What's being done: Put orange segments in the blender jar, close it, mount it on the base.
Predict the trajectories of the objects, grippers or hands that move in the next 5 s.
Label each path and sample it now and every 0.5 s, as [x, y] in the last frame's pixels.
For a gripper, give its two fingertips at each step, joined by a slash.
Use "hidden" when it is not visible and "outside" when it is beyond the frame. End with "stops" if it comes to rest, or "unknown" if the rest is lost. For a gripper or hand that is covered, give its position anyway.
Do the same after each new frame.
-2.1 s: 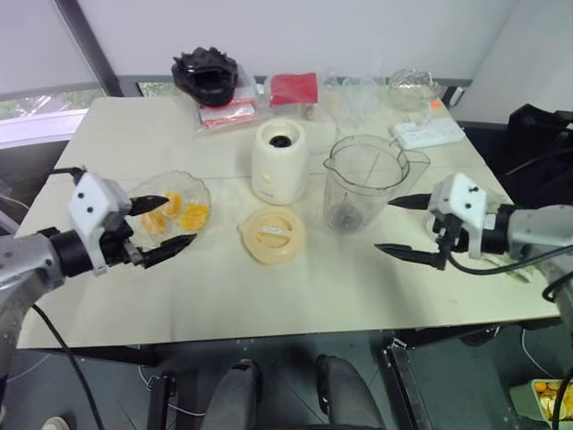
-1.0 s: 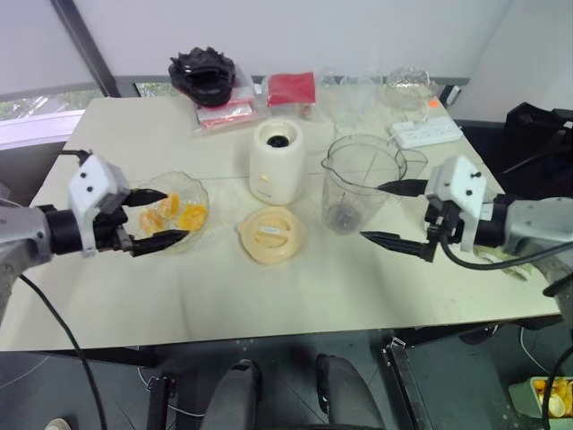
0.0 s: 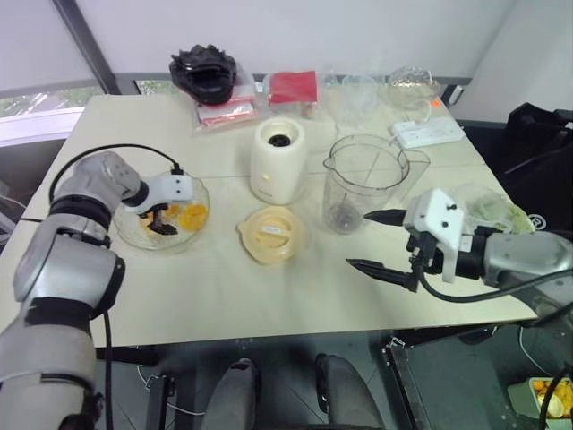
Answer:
bright orange segment: [193, 217] [194, 217] [195, 218] [192, 215] [186, 205] [179, 214] [179, 222] stops
left gripper: [170, 202]/[178, 232] [187, 203]/[195, 231] [189, 206]/[196, 232] [186, 200]/[194, 219] [174, 192]/[180, 202] [164, 190]/[169, 193] [163, 185]/[167, 188] [173, 189]/[180, 204] [170, 200]/[178, 224] [166, 211]/[173, 235] [169, 214]/[176, 236]
right gripper: [363, 216]/[346, 260] [368, 219]/[350, 263] [371, 215]/[352, 259] [371, 209]/[349, 254] [362, 207]/[342, 251] [354, 205]/[335, 250] [350, 205]/[330, 249] [342, 207]/[322, 250] [338, 210]/[319, 253] [342, 216]/[322, 258] [344, 217]/[325, 260]

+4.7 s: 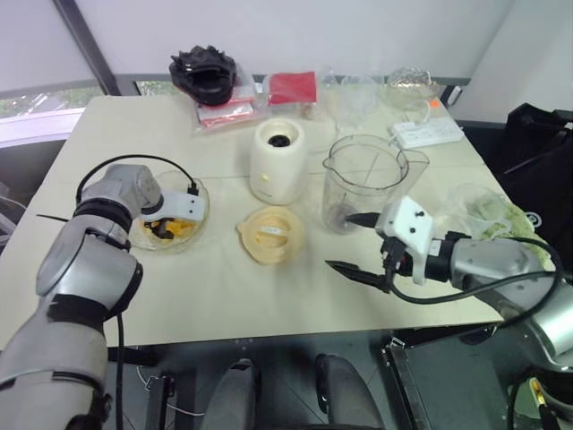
left gripper: [167, 214]/[174, 237] [171, 213]/[178, 236] [176, 212]/[183, 234] [176, 206]/[182, 226] [178, 210]/[184, 230] [182, 213]/[187, 233] [184, 216]/[190, 234] [187, 219]/[192, 233] [186, 221]/[192, 232] [168, 199]/[174, 205] [164, 162]/[169, 166]
right gripper: [344, 219]/[324, 261] [345, 216]/[325, 259] [346, 214]/[326, 257] [344, 213]/[324, 256] [347, 214]/[326, 256] [353, 216]/[331, 258] [358, 215]/[335, 258] [355, 213]/[332, 254] [348, 210]/[326, 252] [336, 210]/[316, 252] [332, 208]/[313, 249]

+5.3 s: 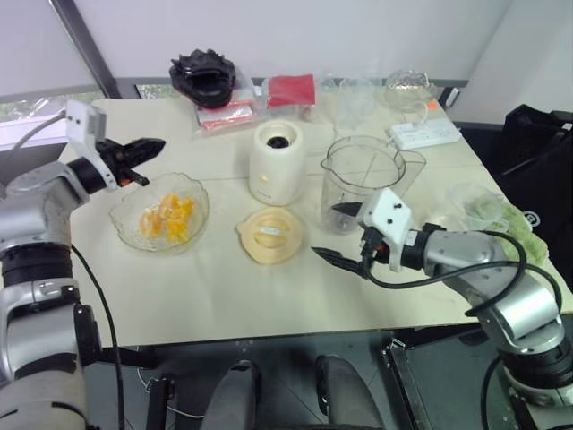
peeled orange segment: [174, 207] [174, 207] [174, 207] [174, 207] [174, 207] [176, 207] [176, 207] [176, 207] [176, 207] [173, 192] [167, 159]
left gripper: [161, 140]/[166, 142] [176, 182]/[184, 194] [173, 192]/[183, 213] [167, 196]/[180, 214] [169, 197]/[189, 210] [172, 199]/[195, 210] [167, 201]/[190, 212] [169, 202]/[189, 212] [170, 205]/[184, 211] [172, 191]/[184, 196] [174, 154]/[185, 157]

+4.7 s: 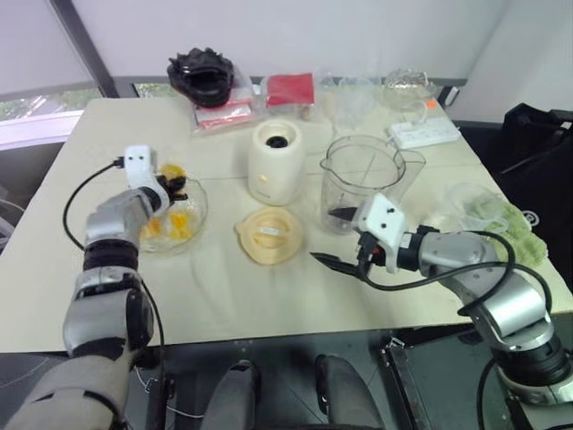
peeled orange segment: [171, 177] [164, 146] [295, 52] [378, 125] [364, 167] [350, 208] [347, 216] stops
left gripper: [174, 176]/[186, 180] [174, 140]/[184, 142] [310, 52]/[319, 56] [383, 128]/[394, 138] [379, 108]/[396, 128] [374, 87]/[399, 118] [348, 88]/[373, 120] [320, 142]/[342, 174] [292, 196]/[311, 228] [283, 206]/[301, 238] [279, 204]/[298, 235]
right gripper: [328, 212]/[309, 253] [324, 215]/[307, 255] [332, 217]/[309, 254] [381, 235]/[341, 262] [386, 235]/[346, 261] [392, 235]/[351, 260] [427, 232]/[387, 254] [472, 229]/[434, 246] [517, 225]/[482, 237] [519, 221]/[489, 231] [512, 217]/[485, 227]

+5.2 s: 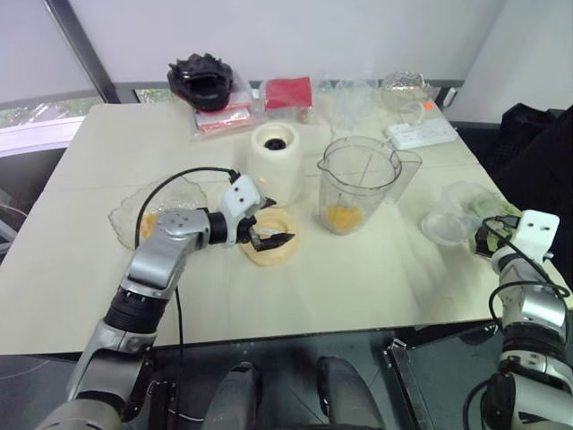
translucent plastic measuring cup: [460, 214] [466, 215] [474, 212] [459, 195] [488, 136] [463, 124] [440, 124] [421, 125] [420, 127] [420, 130] [421, 135]
left gripper: [277, 202]/[295, 235] [278, 203]/[297, 235] [278, 202]/[296, 235] [283, 196]/[302, 228] [288, 197]/[306, 228] stops
right gripper: [509, 215]/[483, 225] [505, 216]/[491, 221] [507, 210]/[501, 212] [494, 197]/[489, 200] [528, 140]/[523, 143] [502, 121]/[497, 125] [478, 120]/[474, 125] [459, 120]/[455, 125] [457, 121]/[453, 126] [455, 123]/[451, 127] [452, 125]/[448, 129]

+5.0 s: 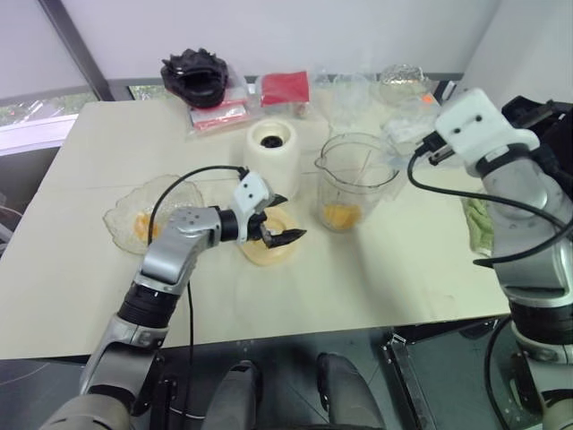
translucent plastic measuring cup: [421, 135] [422, 137] [455, 133] [493, 164] [464, 196] [458, 206] [462, 207] [466, 209] [471, 212] stops
left gripper: [287, 200]/[306, 231] [290, 202]/[309, 234] [292, 203]/[310, 236] [289, 204]/[307, 236] [288, 202]/[305, 234] [286, 201]/[304, 233] [283, 200]/[299, 232] [280, 199]/[295, 231] [264, 207]/[263, 240] [272, 213]/[271, 232] [279, 220]/[280, 238]
right gripper: [452, 125]/[448, 129] [453, 126]/[449, 131] [496, 131]/[491, 134] [532, 174]/[526, 176] [498, 201]/[493, 203] [498, 211]/[474, 215] [511, 227]/[479, 225] [524, 244]/[484, 236] [438, 214]/[401, 228] [409, 219]/[372, 235] [413, 221]/[375, 236]

